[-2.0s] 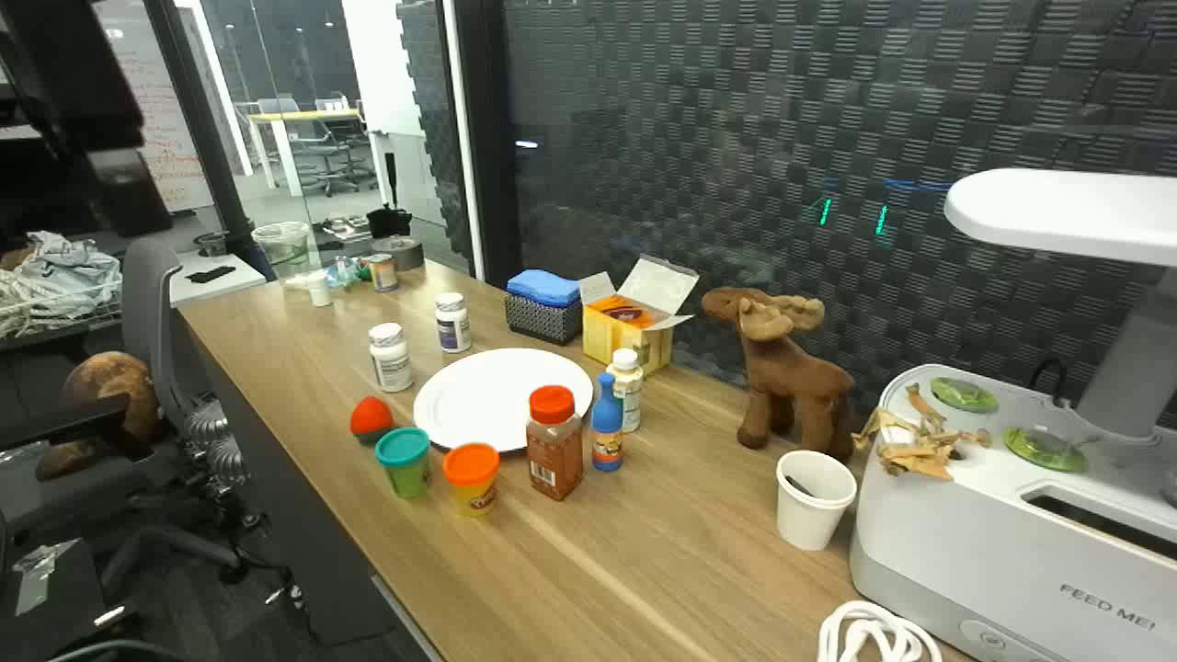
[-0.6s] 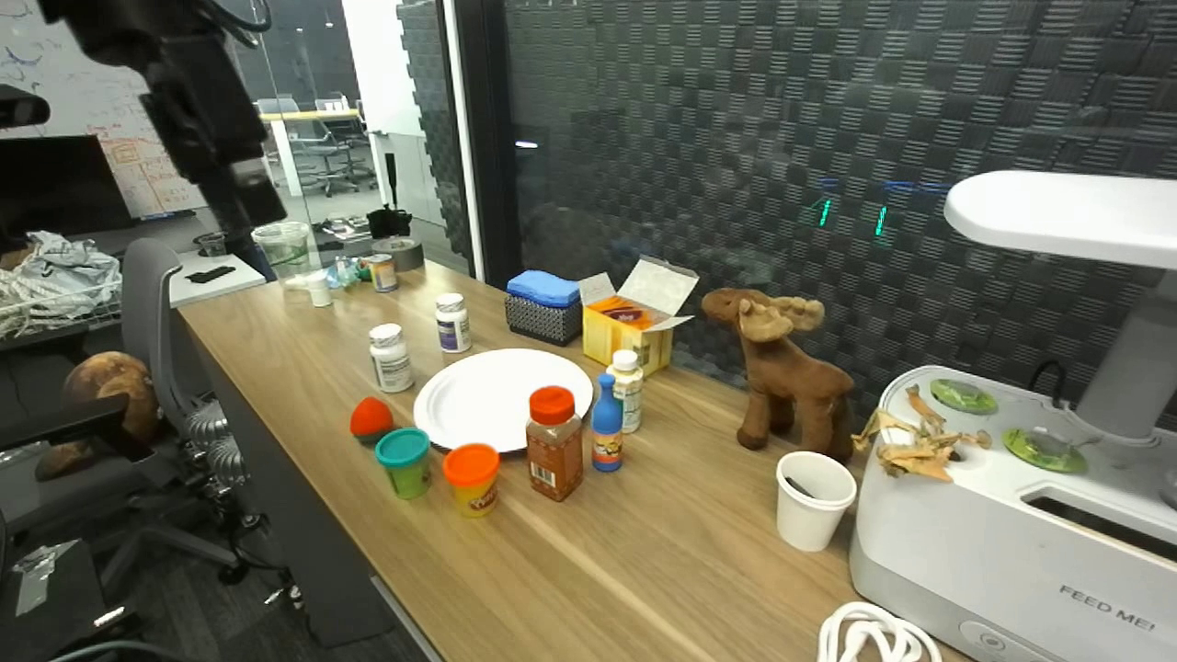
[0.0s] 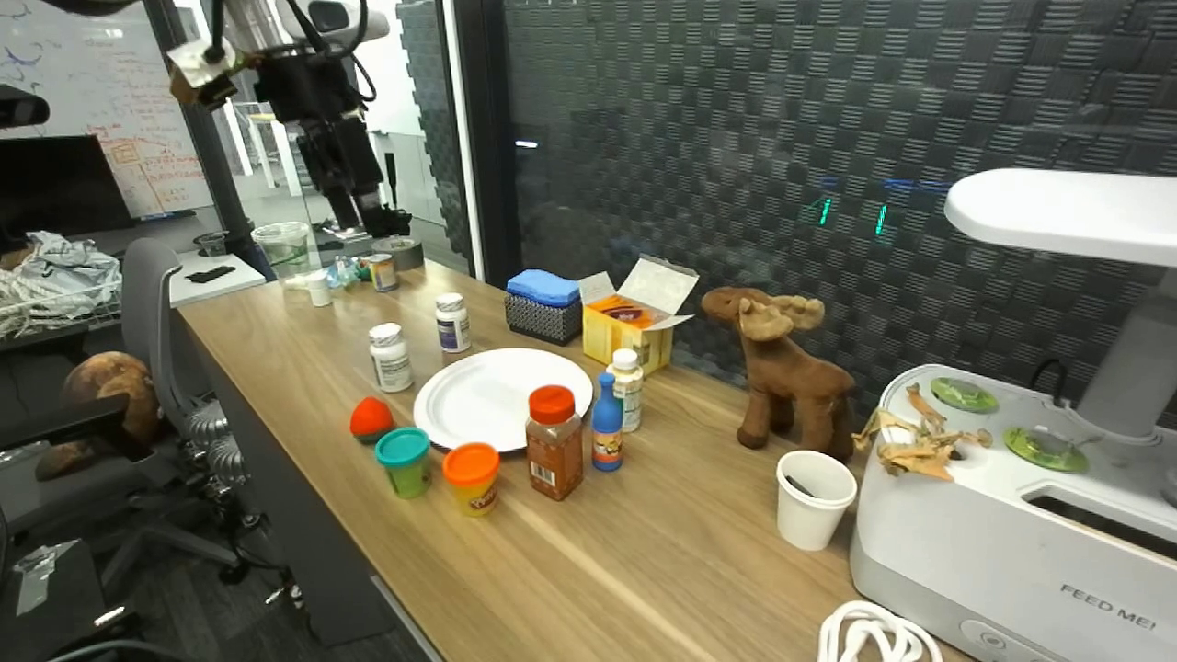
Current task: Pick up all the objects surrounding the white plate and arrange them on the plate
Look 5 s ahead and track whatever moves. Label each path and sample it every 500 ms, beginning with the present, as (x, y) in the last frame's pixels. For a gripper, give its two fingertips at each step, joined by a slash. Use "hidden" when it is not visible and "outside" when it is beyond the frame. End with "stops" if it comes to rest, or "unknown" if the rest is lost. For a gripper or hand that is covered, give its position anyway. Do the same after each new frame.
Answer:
white pill bottle with purple label: (452, 324) (452, 324) (452, 324) (452, 324) (452, 324) (454, 318) (457, 307) (491, 279) (525, 323) (538, 357) (530, 362)
gripper: (379, 228)/(352, 226) (388, 264)/(367, 254) (405, 293)/(385, 281) (442, 292)/(424, 280) (450, 306)/(432, 294) (460, 304)/(443, 293) (456, 301)/(448, 295) (490, 254)/(483, 248) (531, 307)/(526, 300) (540, 344)/(539, 334) (526, 349)/(528, 336)

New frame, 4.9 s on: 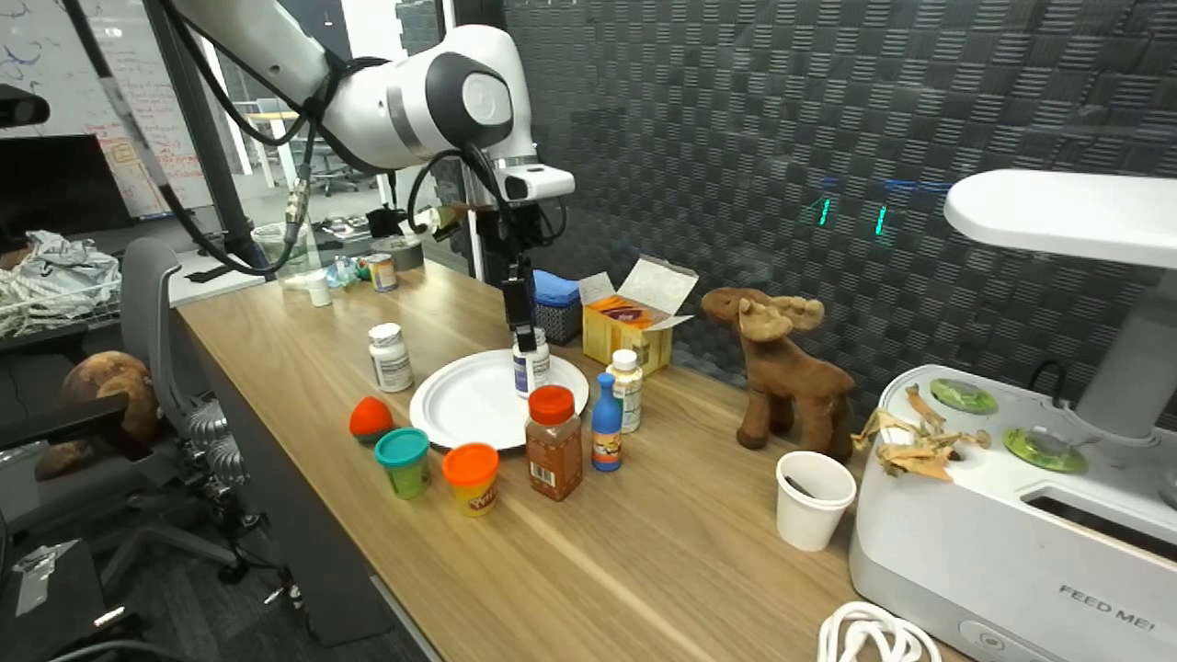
white pill bottle with grey label: (390, 357) (390, 357) (390, 357) (390, 357) (390, 357) (390, 357) (391, 355) (408, 327) (457, 323) (478, 333) (485, 345)
gripper: (530, 349)/(531, 338) (506, 296)/(507, 280) (396, 281)/(392, 267) (349, 327)/(335, 312) (363, 341)/(345, 325) (387, 340)/(368, 324) (393, 341)/(384, 333) (405, 314)/(397, 306) (462, 299)/(457, 291) (478, 333)/(475, 325) (486, 345)/(485, 336)

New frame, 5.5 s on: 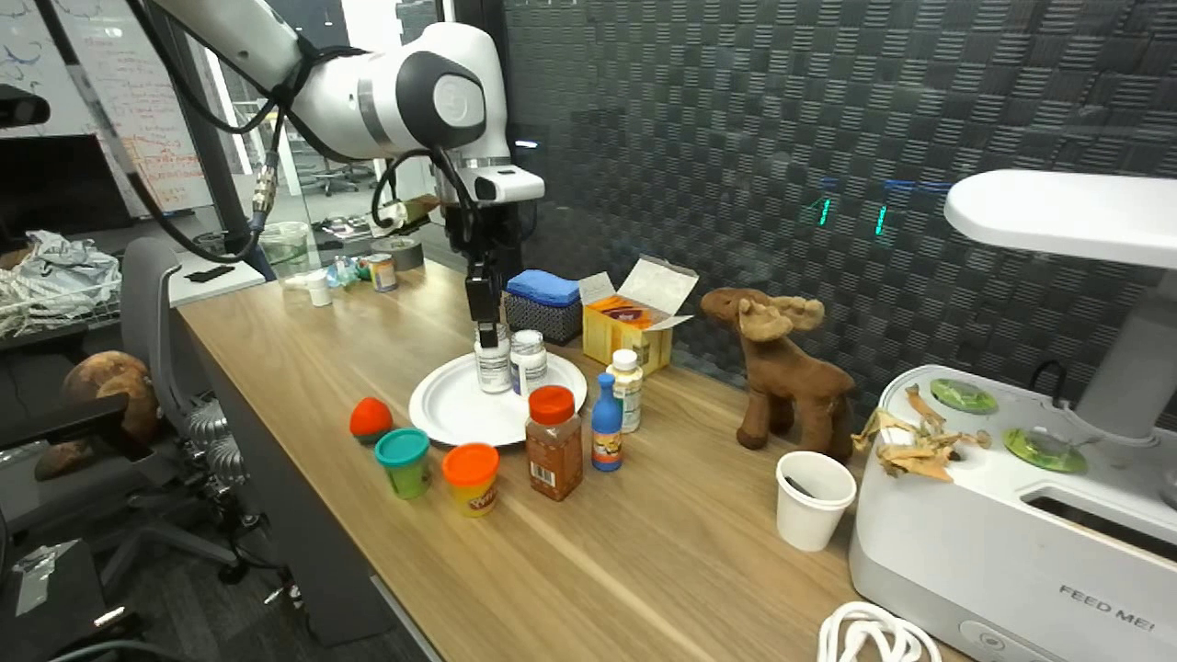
gripper: (491, 346)/(494, 335) (486, 345)/(491, 330) (515, 326)/(520, 306) (583, 299)/(586, 282) (594, 299)/(588, 282) (575, 292)/(548, 279) (565, 296)/(537, 282) (563, 354)/(523, 333) (555, 413)/(509, 377) (536, 439)/(496, 396) (563, 423)/(522, 382)

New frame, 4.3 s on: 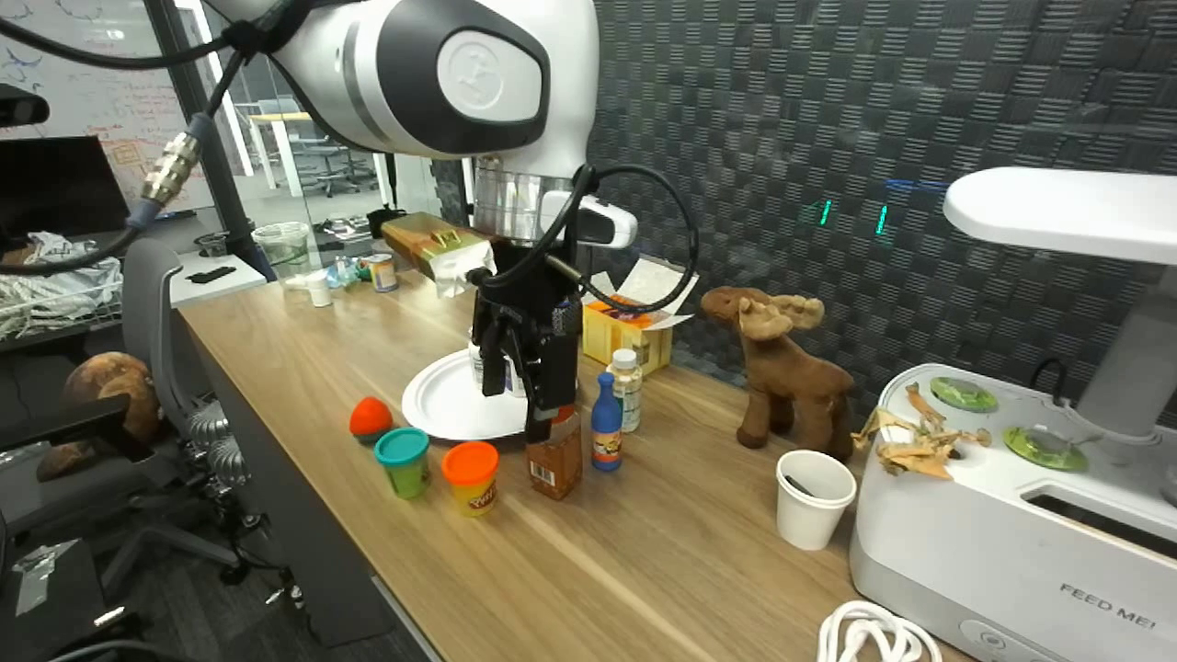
spice jar with red lid: (554, 443) (554, 443) (554, 443) (571, 441) (530, 427) (480, 399) (469, 381) (447, 372) (451, 361) (457, 353) (458, 353)
gripper: (537, 440)/(494, 398) (554, 426)/(513, 384) (570, 429)/(532, 397) (589, 418)/(562, 400) (554, 401)/(531, 385) (493, 375)/(476, 363) (483, 359)/(468, 347) (459, 358)/(449, 342) (459, 344)/(451, 326) (465, 342)/(456, 324) (491, 347)/(470, 319)

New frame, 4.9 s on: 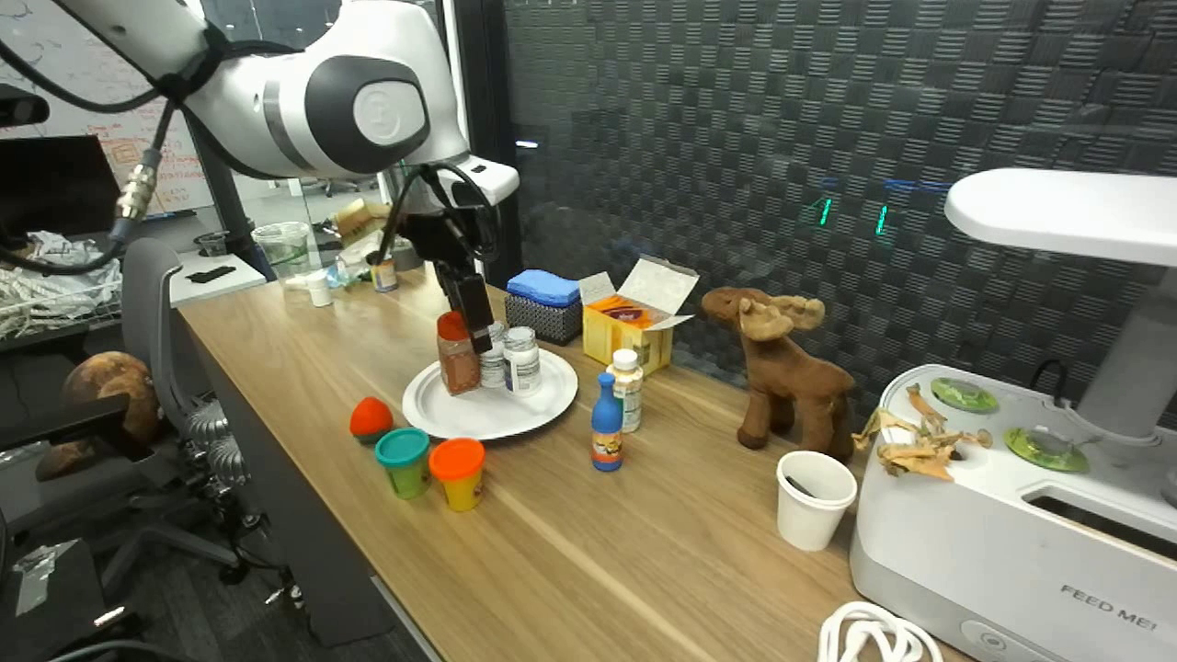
gripper: (483, 350)/(463, 322) (505, 334)/(486, 307) (503, 346)/(490, 324) (501, 393)/(500, 364) (442, 459)/(464, 412) (462, 473)/(490, 414) (474, 485)/(502, 421) (462, 495)/(491, 429) (431, 508)/(465, 442) (415, 499)/(442, 446) (436, 473)/(444, 457)

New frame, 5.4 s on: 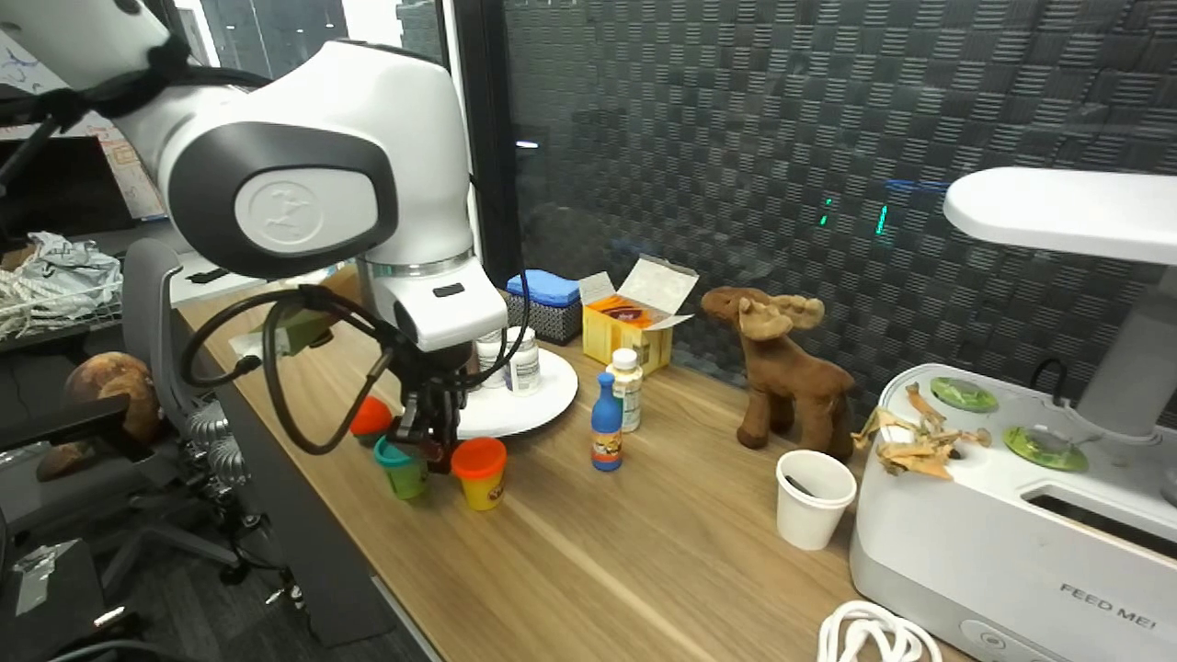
yellow Play-Doh tub with orange lid: (480, 473) (480, 473) (480, 473) (483, 473) (488, 473) (492, 472) (501, 460) (499, 429) (477, 413) (454, 398) (438, 386)
gripper: (440, 470)/(446, 459) (426, 489)/(449, 441) (442, 471)/(466, 409) (455, 475)/(480, 414) (476, 488)/(501, 426) (494, 500)/(513, 452) (513, 493)/(528, 462) (501, 451)/(515, 424) (444, 422)/(457, 400) (444, 408)/(456, 387) (444, 405)/(458, 384)

